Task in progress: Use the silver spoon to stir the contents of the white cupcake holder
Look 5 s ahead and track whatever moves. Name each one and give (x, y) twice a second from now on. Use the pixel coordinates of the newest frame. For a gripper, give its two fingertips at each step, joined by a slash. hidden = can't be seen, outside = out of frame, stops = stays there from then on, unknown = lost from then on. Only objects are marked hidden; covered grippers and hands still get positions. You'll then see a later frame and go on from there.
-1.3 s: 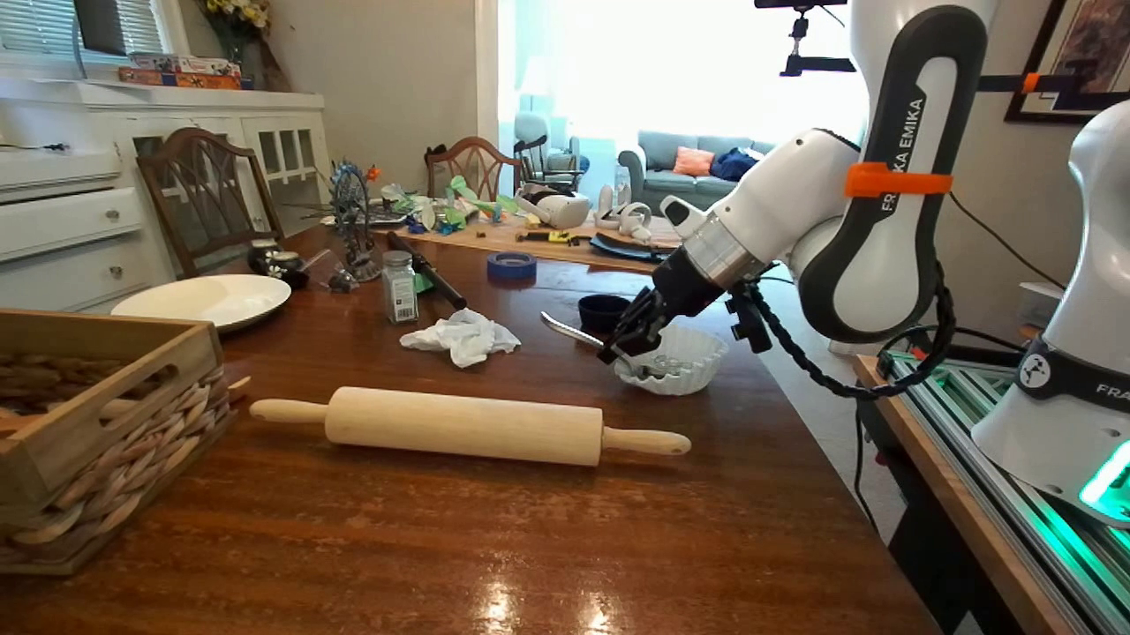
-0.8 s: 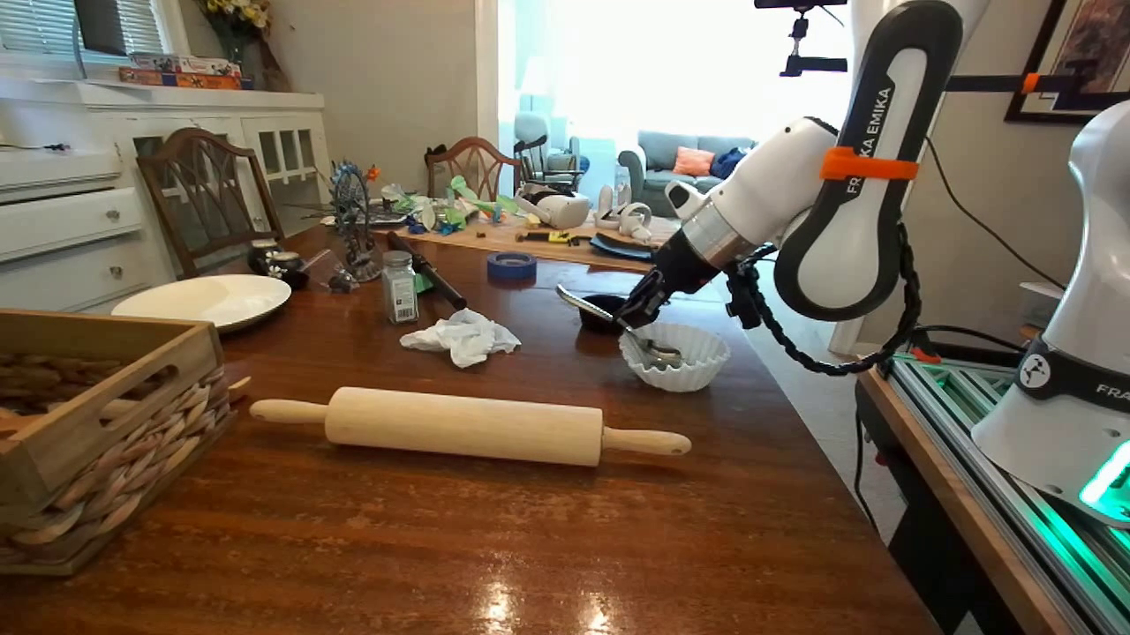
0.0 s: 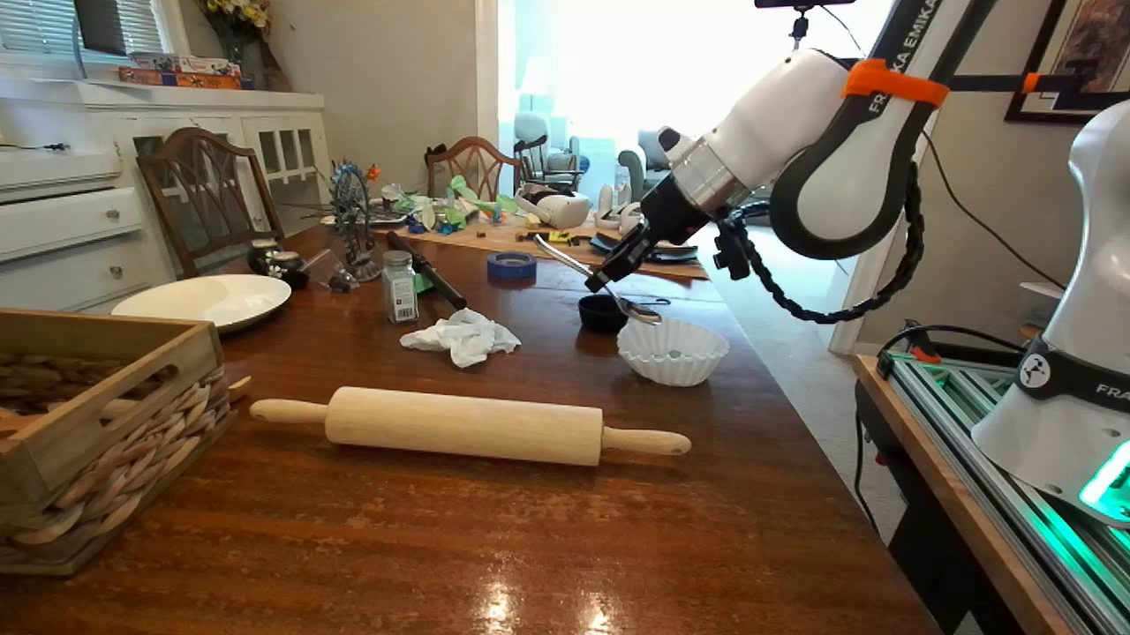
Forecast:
silver spoon: (602, 284) (616, 285) (643, 325) (679, 311) (715, 296) (734, 271) (739, 260) (731, 265) (710, 271) (688, 276) (672, 286)
gripper: (590, 286)/(588, 290) (602, 288)/(599, 291) (630, 329)/(627, 330) (673, 316)/(671, 316) (706, 301)/(704, 301) (737, 280)/(734, 281) (731, 264)/(728, 264) (725, 262)/(723, 263) (700, 264)/(697, 265) (678, 276)/(676, 277) (665, 289)/(662, 289)

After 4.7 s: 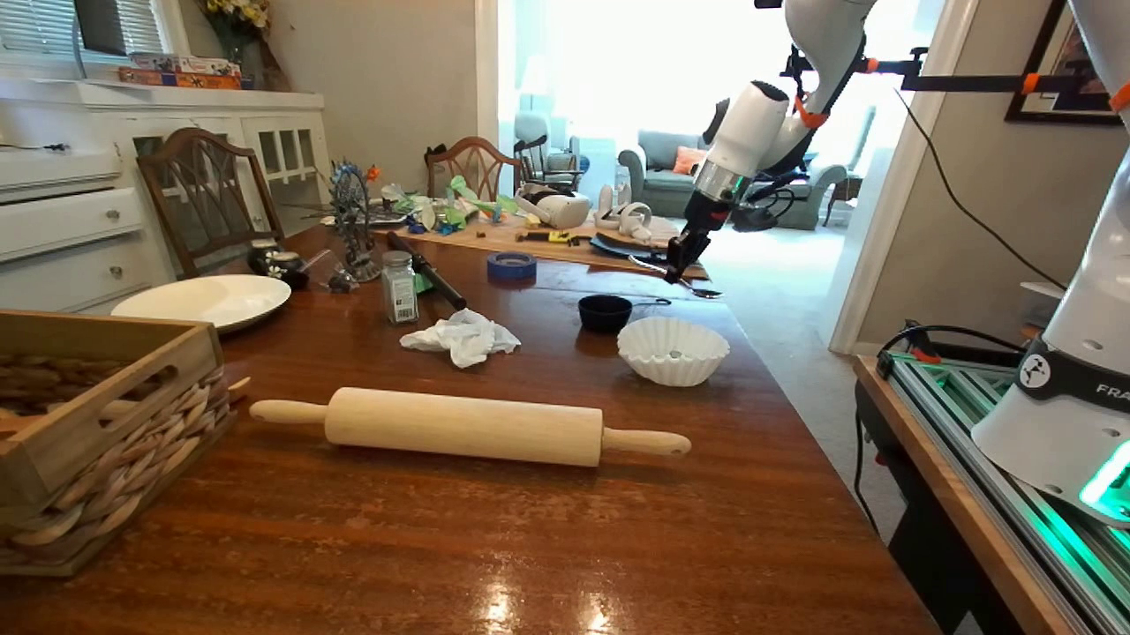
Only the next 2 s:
silver spoon: (678, 279) (667, 292) stops
gripper: (672, 281)/(669, 283) (662, 294)/(659, 295) (661, 293)/(653, 295) (680, 270)/(660, 277) (704, 246)/(683, 257)

